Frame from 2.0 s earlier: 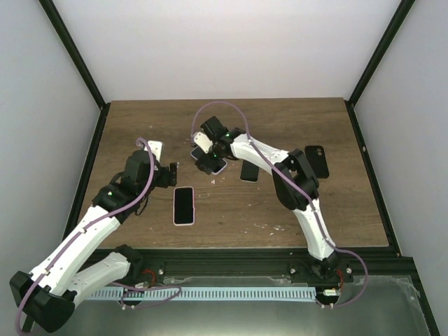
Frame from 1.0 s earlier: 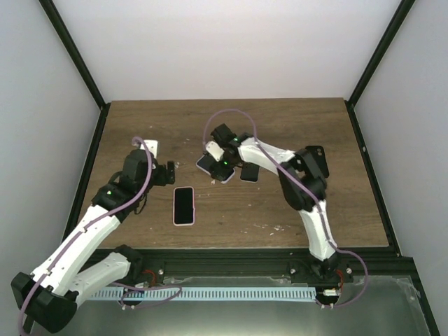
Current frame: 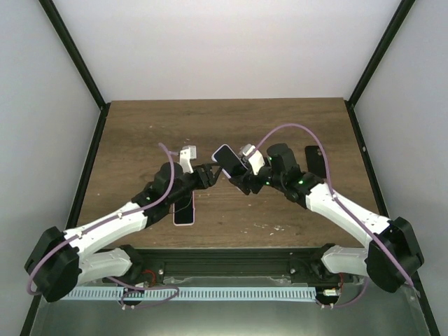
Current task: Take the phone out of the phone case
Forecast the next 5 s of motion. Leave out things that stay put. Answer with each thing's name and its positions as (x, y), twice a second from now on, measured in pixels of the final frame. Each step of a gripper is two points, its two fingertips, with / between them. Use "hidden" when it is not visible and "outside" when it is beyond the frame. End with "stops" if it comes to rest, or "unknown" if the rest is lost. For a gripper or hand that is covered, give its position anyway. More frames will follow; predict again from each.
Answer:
lavender phone case: (231, 165) (232, 162) (230, 160) (213, 164) (214, 191) (214, 188) (214, 189) (216, 193) stops
dark teal-edged phone: (231, 165) (232, 162) (230, 160) (213, 164) (214, 191) (214, 188) (214, 189) (216, 193) stops
robot's left gripper: (212, 166)/(223, 165) (229, 156)/(233, 155) (228, 155)/(229, 155) (211, 156)/(212, 156) (215, 183)/(215, 184) (216, 181)/(216, 187) (215, 184)/(215, 185) (216, 188)/(216, 190) (216, 188)/(216, 190) (216, 188)/(216, 190) (216, 192)/(216, 193)
robot's right gripper: (230, 179)/(243, 164) (231, 176)/(244, 162) (230, 175)/(243, 160) (229, 184)/(239, 160) (228, 211)/(226, 196) (224, 204)/(224, 203) (225, 206)/(224, 201) (234, 217)/(231, 203) (232, 219)/(229, 209) (231, 217)/(230, 210) (229, 220)/(227, 214)

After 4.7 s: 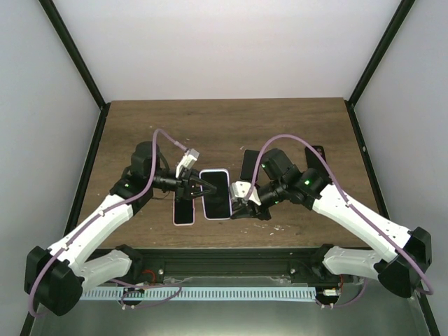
lavender phone case: (216, 194) (214, 192) (214, 187) (212, 181) (212, 174) (215, 167) (239, 179) (252, 190) (251, 192) (249, 190) (248, 189)
dark teal-edged phone: (216, 194) (214, 192) (214, 187) (212, 181) (212, 174) (215, 167) (238, 179) (251, 190) (249, 192) (247, 191) (246, 190)
robot's left gripper: (216, 189)/(216, 190) (216, 187)/(216, 188) (216, 179)/(216, 180) (214, 177)/(213, 178) (214, 171)/(214, 173) (215, 161)/(216, 162) (208, 147)/(218, 151) (225, 178)/(236, 183) (234, 197)/(245, 201) (241, 206)/(251, 209) (243, 202)/(252, 205)
robot's right gripper: (231, 217)/(229, 211) (228, 209)/(227, 204) (227, 200)/(228, 191) (220, 192)/(221, 179) (218, 186)/(217, 178) (221, 172)/(220, 171) (238, 174)/(239, 173) (256, 195)/(257, 195) (254, 198)/(256, 198) (251, 196)/(252, 197) (250, 195)/(252, 196)

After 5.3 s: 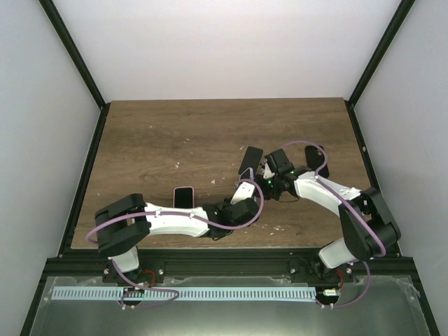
lavender phone case: (246, 187) (245, 184) (245, 181) (237, 174) (231, 165) (242, 154) (281, 147) (297, 147) (297, 145) (292, 144) (293, 163)
dark teal-edged phone: (245, 188) (244, 186) (243, 183) (235, 178) (226, 174) (224, 174) (226, 170) (225, 166) (232, 163) (229, 165) (229, 165)
robot's left gripper: (243, 200)/(250, 202) (243, 197)/(247, 198) (241, 194)/(242, 195) (232, 193)/(233, 193) (224, 188)/(224, 189) (219, 189)/(219, 189) (224, 180)/(225, 181) (226, 174)/(226, 174) (231, 168)/(236, 174) (220, 172)/(233, 181) (205, 203)/(220, 210)
robot's right gripper: (249, 193)/(251, 193) (246, 191)/(247, 192) (245, 190)/(246, 191) (238, 185)/(239, 185) (233, 178)/(235, 178) (243, 160)/(245, 160) (291, 150)/(293, 150) (300, 154)/(301, 154) (301, 153)/(302, 153) (297, 152)/(299, 152) (297, 170)/(299, 170)

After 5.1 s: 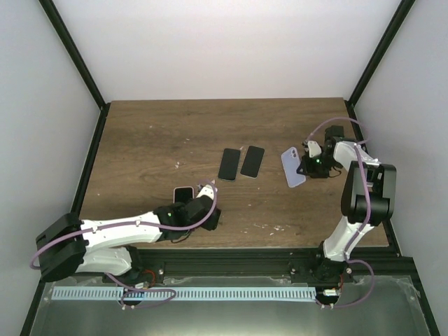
phone in pink case: (183, 206) (183, 206) (183, 206) (184, 206) (195, 213) (214, 227) (216, 230) (216, 230) (216, 230) (218, 229) (228, 225)
robot's left gripper: (206, 205)/(221, 211) (197, 206)/(216, 209) (166, 200)/(191, 196) (163, 197)/(186, 190) (193, 191)/(210, 189) (207, 202)/(228, 206) (194, 232)/(215, 227) (220, 218)/(243, 215) (204, 235)/(228, 237) (198, 234)/(222, 232) (217, 217)/(241, 221)
robot's right gripper: (298, 172)/(300, 172) (301, 169)/(306, 170) (304, 154)/(318, 155) (287, 161)/(295, 156) (286, 162)/(293, 157) stops

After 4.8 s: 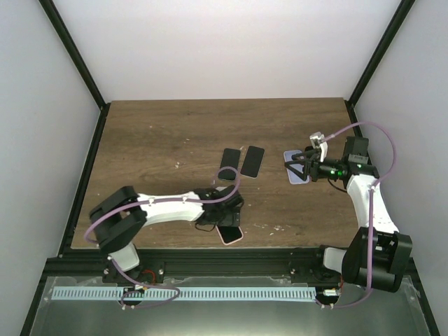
phone in pink case: (226, 225) (232, 224) (234, 223) (228, 215) (222, 181) (219, 179) (218, 179) (224, 189) (224, 192) (225, 195) (217, 190)
robot's left gripper: (212, 218)/(236, 219) (219, 216)/(244, 220) (223, 216)/(244, 217) (218, 203)/(240, 204) (206, 173)/(228, 170) (204, 175)/(225, 170) (199, 168)/(224, 163) (205, 176)/(217, 191) (219, 189)/(221, 198) (224, 191)/(224, 193) (217, 186)/(217, 188)
robot's right gripper: (286, 164)/(292, 157) (285, 165)/(292, 158) (285, 165)/(292, 159) (286, 164)/(298, 153) (255, 178)/(262, 166) (225, 189)/(228, 181) (226, 187)/(227, 185) (235, 196)/(235, 194) (234, 199)/(234, 198) (235, 202)/(235, 200) (238, 207)/(237, 197)

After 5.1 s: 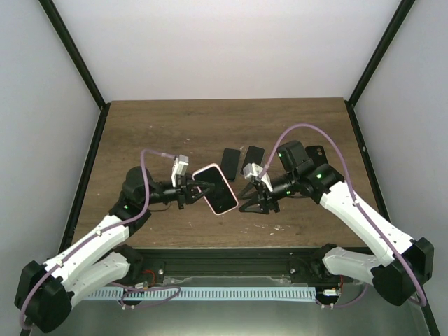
phone in pink case: (216, 189) (218, 195) (219, 194) (221, 195) (221, 190) (221, 179) (222, 174) (226, 172) (225, 173) (248, 175) (250, 193)
robot's left gripper: (215, 185)/(215, 186) (217, 190)/(217, 191) (219, 189)/(219, 190) (222, 190)/(221, 191) (222, 185)/(221, 186) (221, 173)/(220, 174) (219, 168)/(218, 169) (227, 168)/(227, 169) (223, 171)/(228, 175) (192, 174)/(203, 175) (219, 192)/(229, 195)
robot's right gripper: (240, 210)/(238, 198) (244, 219)/(242, 206) (239, 214)/(238, 207) (240, 217)/(239, 212) (238, 211)/(236, 205) (238, 193)/(239, 187) (232, 184)/(232, 177) (232, 178)/(232, 176) (232, 181)/(232, 180) (254, 178)/(255, 178) (252, 201)/(254, 201)

